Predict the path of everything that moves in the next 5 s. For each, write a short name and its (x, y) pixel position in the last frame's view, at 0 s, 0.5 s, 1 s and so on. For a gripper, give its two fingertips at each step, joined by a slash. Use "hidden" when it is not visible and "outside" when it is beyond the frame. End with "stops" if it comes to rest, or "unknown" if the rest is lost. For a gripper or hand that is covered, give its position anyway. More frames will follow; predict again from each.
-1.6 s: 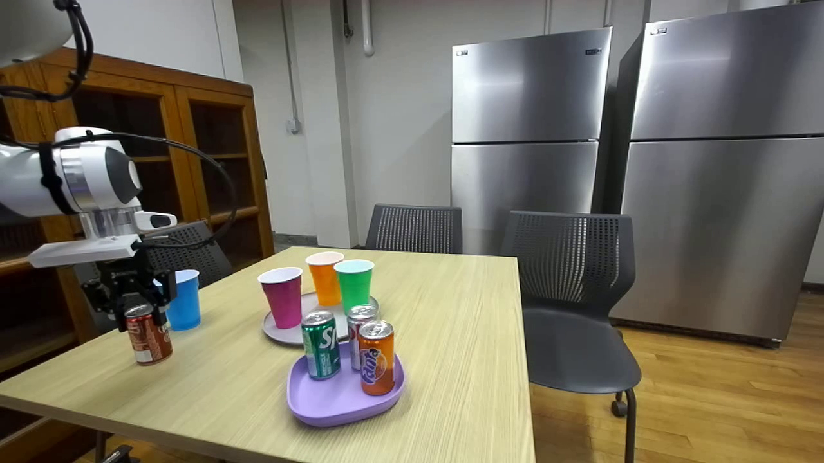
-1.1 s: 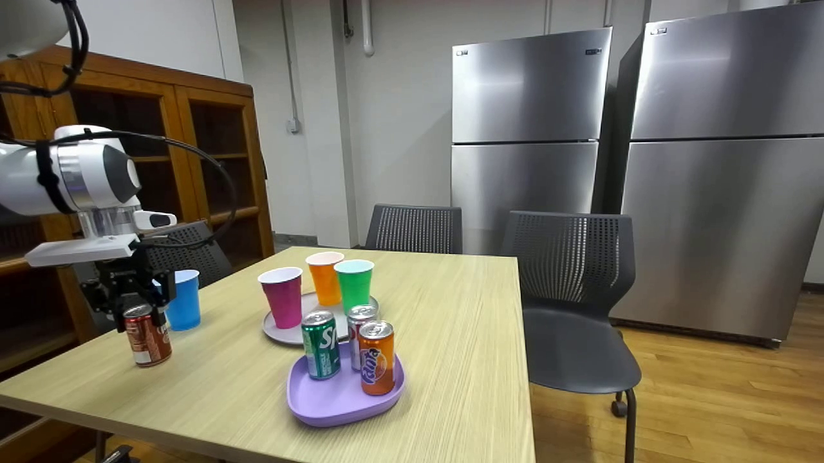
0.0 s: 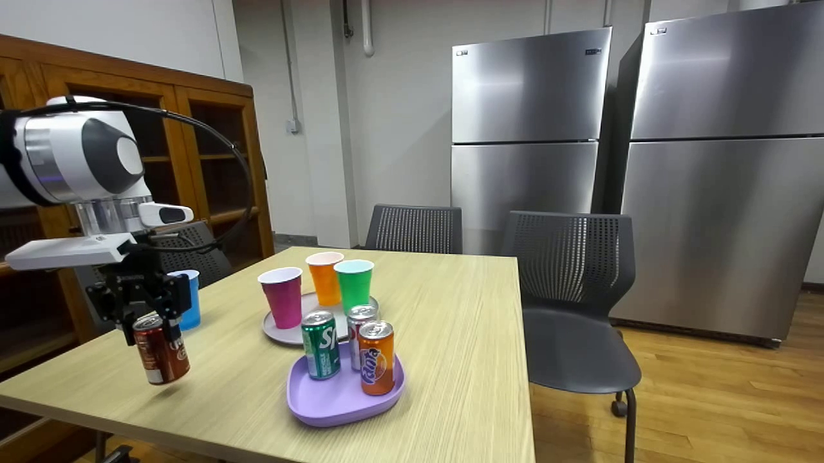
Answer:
dark red Dr Pepper can: (161, 349) (195, 344) (227, 340) (245, 347) (264, 354) (285, 361) (301, 372) (313, 372) (325, 363) stops
gripper: (174, 337)/(138, 341) (195, 341)/(162, 342) (236, 331)/(208, 327) (259, 337)/(234, 332) (269, 346)/(246, 339) (289, 353)/(267, 345) (306, 366)/(286, 355) (318, 366)/(298, 354) (331, 356)/(311, 346) stops

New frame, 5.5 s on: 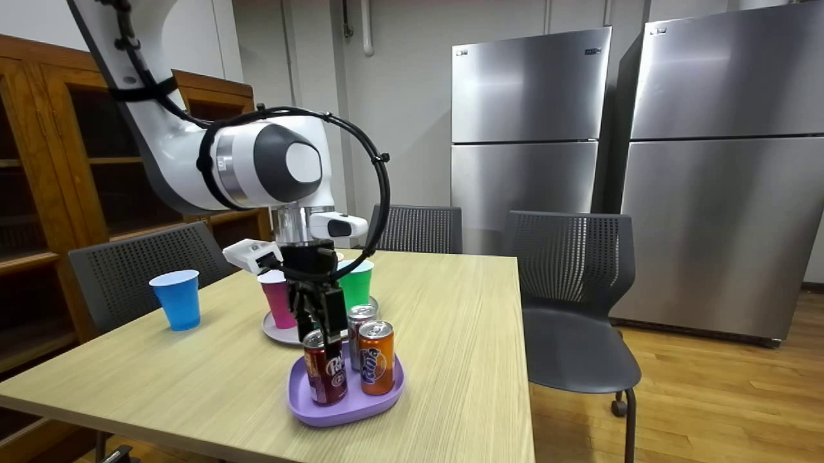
gripper: (333, 356)/(306, 341) (332, 350)/(303, 336) (301, 347)/(274, 334) (269, 313)/(241, 303) (235, 285)/(207, 278) (206, 258)/(179, 253) (199, 257)/(172, 253) (196, 262)/(169, 259) (201, 268)/(172, 265) (206, 276)/(176, 273) (205, 286)/(175, 283)

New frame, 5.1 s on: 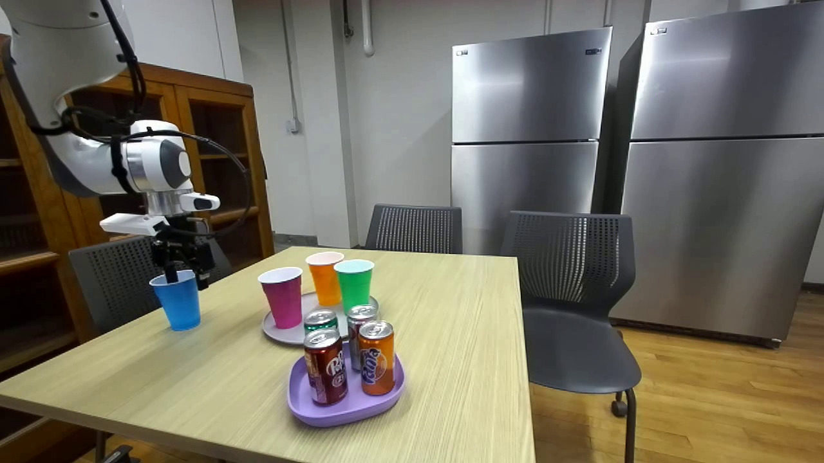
blue plastic cup: (179, 300) (179, 300) (176, 300) (180, 307) (186, 317) (217, 328) (245, 323) (266, 309) (283, 297) (297, 289) (307, 290)
gripper: (205, 287)/(175, 284) (197, 291)/(184, 289) (188, 290)/(188, 290) (188, 288)/(187, 288) (194, 302)/(193, 302) (228, 319)/(227, 319) (255, 315)/(254, 315) (275, 304)/(275, 303) (289, 296)/(289, 295) (305, 282)/(304, 282) (314, 288)/(314, 287)

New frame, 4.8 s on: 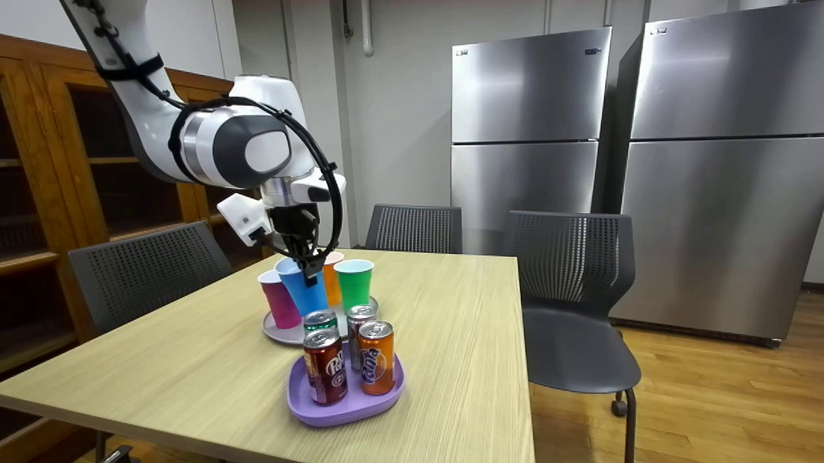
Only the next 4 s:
blue plastic cup: (305, 287) (309, 295) (312, 301) stops
gripper: (311, 284)/(311, 284) (316, 293)/(315, 293) (320, 300)/(319, 299) (325, 301)/(317, 295) (331, 301)/(310, 285) (331, 294)/(308, 277) (318, 289)/(294, 271) (295, 285)/(266, 268) (290, 281)/(262, 264)

